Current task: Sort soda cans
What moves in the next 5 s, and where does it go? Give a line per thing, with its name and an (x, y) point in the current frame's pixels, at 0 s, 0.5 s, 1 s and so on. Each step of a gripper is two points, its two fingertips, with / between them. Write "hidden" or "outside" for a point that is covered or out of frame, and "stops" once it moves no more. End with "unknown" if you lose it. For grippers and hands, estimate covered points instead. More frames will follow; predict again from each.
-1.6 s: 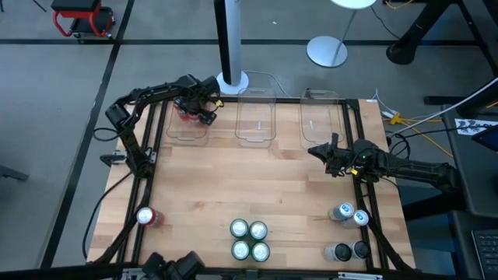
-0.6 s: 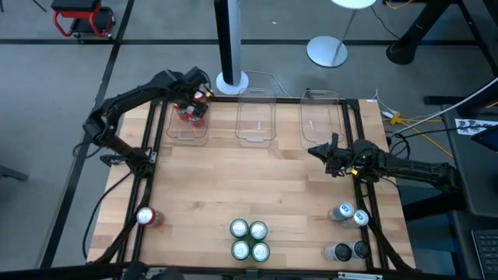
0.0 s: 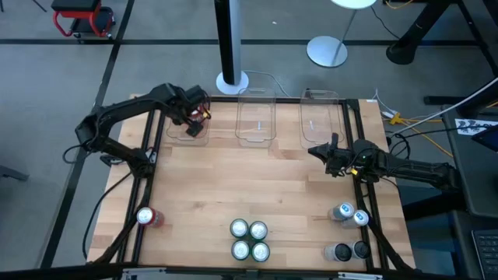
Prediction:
robot's left gripper: (177, 118)/(190, 129) (182, 123)/(195, 135) (191, 148)/(204, 159) (175, 182)/(191, 193) (156, 200)/(174, 209) (138, 211)/(158, 218) (137, 209)/(156, 216) (139, 212)/(157, 218) (144, 214)/(161, 221) (148, 214)/(161, 220) (166, 199)/(179, 207)

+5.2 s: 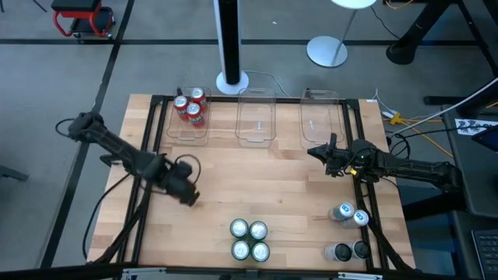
red soda can: hidden (191, 152) (184, 123) (181, 124) (180, 124) (180, 126) (180, 126) hidden hidden hidden (180, 126)
robot's left gripper: (178, 188)/(189, 196) (191, 150)/(202, 159) (181, 121)/(193, 128) (174, 118)/(186, 124) (172, 123)/(185, 128) (173, 125)/(186, 130) (173, 125)/(187, 131) (170, 122)/(185, 129) (179, 100)/(194, 109) (204, 111)/(212, 129) (219, 141)/(220, 161)
robot's right gripper: (308, 152)/(308, 151) (308, 151)/(308, 150) (308, 151)/(308, 150) (308, 152)/(308, 150) (308, 152)/(308, 150) (308, 152)/(308, 150) (308, 152)/(308, 150) (308, 152)/(308, 150) (308, 149)/(308, 148) (310, 144)/(311, 142) (303, 141)/(304, 140)

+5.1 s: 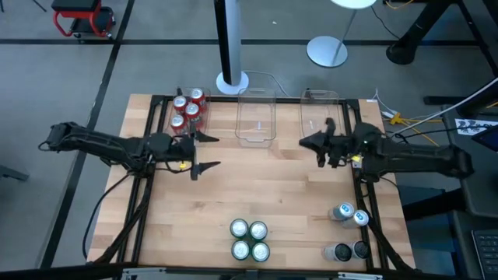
robot's left gripper: (219, 141)/(221, 162) (221, 149)/(221, 169) (219, 163)/(217, 183) (214, 170)/(212, 190) stops
robot's right gripper: (298, 145)/(298, 144) (270, 176)/(270, 175) (264, 216)/(263, 215) (254, 226)/(252, 226) (258, 227)/(247, 224) (268, 231)/(247, 226) (270, 232)/(251, 227) (269, 235)/(250, 231) (268, 234)/(250, 229) (266, 233)/(250, 229) (268, 222)/(253, 218)

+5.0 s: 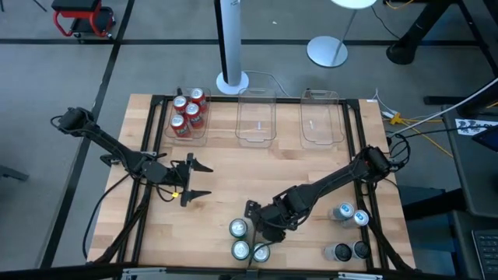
green soda can: hidden hidden (254, 187) (249, 183) (247, 181) (246, 179) (245, 180) (244, 182) (244, 179) (244, 160) (247, 135)
robot's right gripper: (268, 222)/(253, 218) (267, 198)/(253, 192) (261, 186)/(248, 179) (256, 185)/(242, 178) (254, 185)/(239, 177) (253, 185)/(236, 177) (251, 187)/(234, 178) (252, 188)/(234, 178) (250, 187)/(237, 181) (251, 178)/(237, 171) (256, 137)/(244, 126)

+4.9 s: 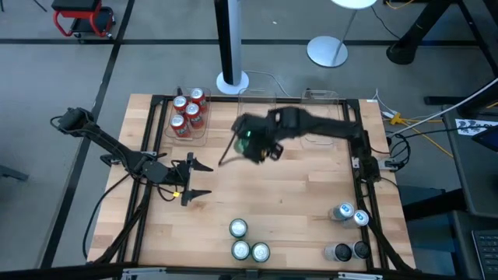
green soda can: (244, 145) (258, 99) (260, 96) (262, 102) stops
robot's right gripper: (253, 146)/(240, 136) (264, 105)/(256, 91) (265, 99)/(258, 87) (266, 107)/(260, 96) (265, 111)/(258, 98) (269, 109)/(260, 96) (269, 103)/(259, 88) (257, 124)/(243, 112) (253, 173)/(233, 168) (241, 206)/(221, 203) (237, 217)/(216, 214)

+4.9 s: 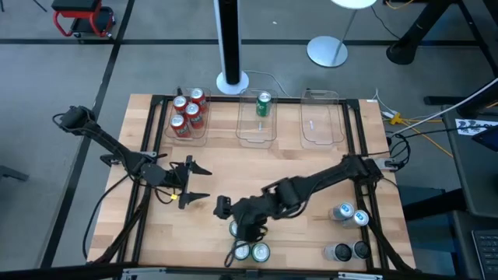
green soda can: (239, 228) (239, 228) (239, 228) hidden hidden hidden hidden hidden (240, 211) hidden (246, 125)
robot's right gripper: (234, 217)/(214, 213) (244, 219)/(224, 217) (251, 225)/(230, 224) (250, 227)/(229, 227) (248, 229)/(228, 230) (248, 229)/(228, 230) (247, 228)/(228, 229) (244, 222)/(227, 222) (245, 207)/(229, 205) (249, 173)/(234, 166) (255, 129)/(242, 117)

